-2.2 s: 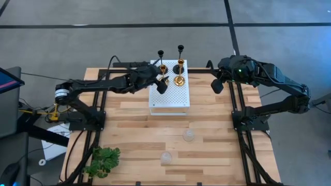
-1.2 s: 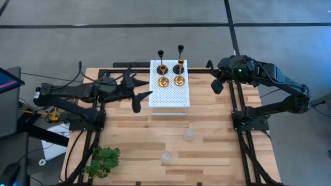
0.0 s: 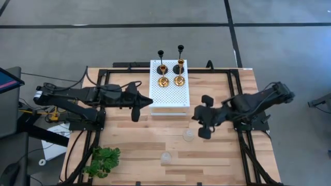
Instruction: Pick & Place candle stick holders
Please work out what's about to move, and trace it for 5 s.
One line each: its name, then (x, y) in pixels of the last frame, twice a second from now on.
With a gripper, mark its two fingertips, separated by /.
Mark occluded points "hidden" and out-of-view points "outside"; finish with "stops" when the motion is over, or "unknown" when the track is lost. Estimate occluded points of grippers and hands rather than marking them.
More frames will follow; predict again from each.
robot's right gripper: (192, 119)/(192, 119) (195, 118)/(195, 118) (205, 108)/(205, 108) (206, 117)/(206, 117) (189, 113)/(189, 113) (184, 99)/(184, 99) (191, 101)/(191, 101) (196, 108)/(196, 108) (200, 113)/(200, 113) (200, 115)/(200, 115) (202, 128)/(202, 128)

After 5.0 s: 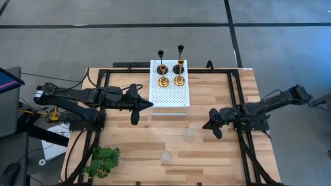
clear glass candle holder: (189, 135) (189, 135) (189, 135) (188, 135) (188, 135) (189, 131) (184, 117) (181, 101) (180, 93) (178, 91) (177, 88)
robot's right gripper: (202, 128)/(202, 128) (197, 132)/(196, 125) (192, 137)/(191, 127) (186, 142)/(184, 132) (182, 139)/(182, 134) (183, 135)/(183, 131) (177, 123)/(177, 119) (173, 103)/(174, 99) (174, 91)/(176, 88) (169, 90)/(170, 88) (169, 91)/(171, 88)

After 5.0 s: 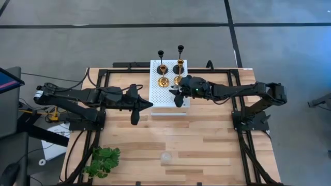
clear glass candle holder: (177, 88) (177, 89) (179, 91) (182, 93) (183, 95) (183, 96) (183, 96) (183, 96) (182, 95) (180, 94) (179, 93)
robot's right gripper: (169, 91)/(171, 88) (169, 91)/(171, 88) (170, 92)/(172, 88) (174, 93)/(177, 87) (172, 91)/(176, 84) (174, 87)/(177, 79) (189, 95)/(189, 94) (187, 100)/(187, 100) (185, 94)/(185, 94) (182, 93)/(182, 93) (185, 96)/(185, 96)

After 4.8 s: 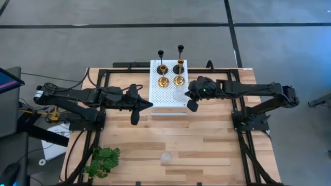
robot's left gripper: (152, 104)/(152, 105) (152, 104)/(152, 105) (151, 125)/(151, 125) (154, 140)/(154, 140) (147, 135)/(147, 136) (141, 139)/(141, 139) (147, 137)/(146, 139) (150, 136)/(146, 144) (161, 141)/(156, 151) (165, 151)/(160, 161) (171, 152)/(166, 162)
robot's right gripper: (184, 94)/(184, 94) (192, 93)/(192, 93) (198, 93)/(198, 93) (198, 92)/(198, 92) (198, 92)/(198, 92) (193, 95)/(193, 95) (193, 94)/(193, 94) (192, 95)/(192, 95) stops

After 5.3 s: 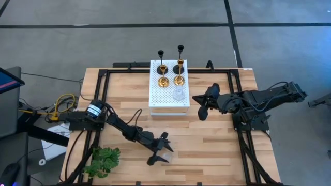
clear glass candle holder: (166, 158) (167, 154) (168, 150) (162, 132) (158, 104) (160, 97) (163, 93) (164, 92) stops
robot's left gripper: (173, 153)/(168, 163) (173, 155)/(170, 161) (173, 152)/(172, 157) (167, 132)/(167, 137) (161, 99)/(163, 104) (164, 89)/(166, 94) (168, 88)/(170, 92) (168, 87)/(170, 91) (167, 86)/(171, 93) (167, 86)/(171, 93) (164, 85)/(169, 95)

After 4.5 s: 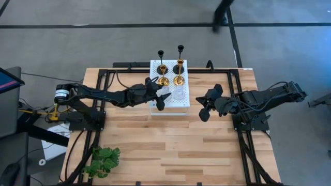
robot's left gripper: (167, 86)/(171, 93) (165, 85)/(170, 94) (156, 87)/(160, 98) (146, 95)/(146, 105) (145, 101)/(145, 102) (135, 97)/(135, 97) (124, 95)/(124, 95) (121, 95)/(121, 95) stops
robot's right gripper: (196, 99)/(196, 99) (196, 99)/(196, 99) (197, 100)/(197, 100) (195, 105)/(195, 105) (190, 104)/(190, 104) (200, 98)/(200, 98) (219, 93)/(219, 93) (227, 94)/(227, 94) (232, 96)/(232, 96) (215, 107)/(215, 107) (209, 114)/(209, 114)

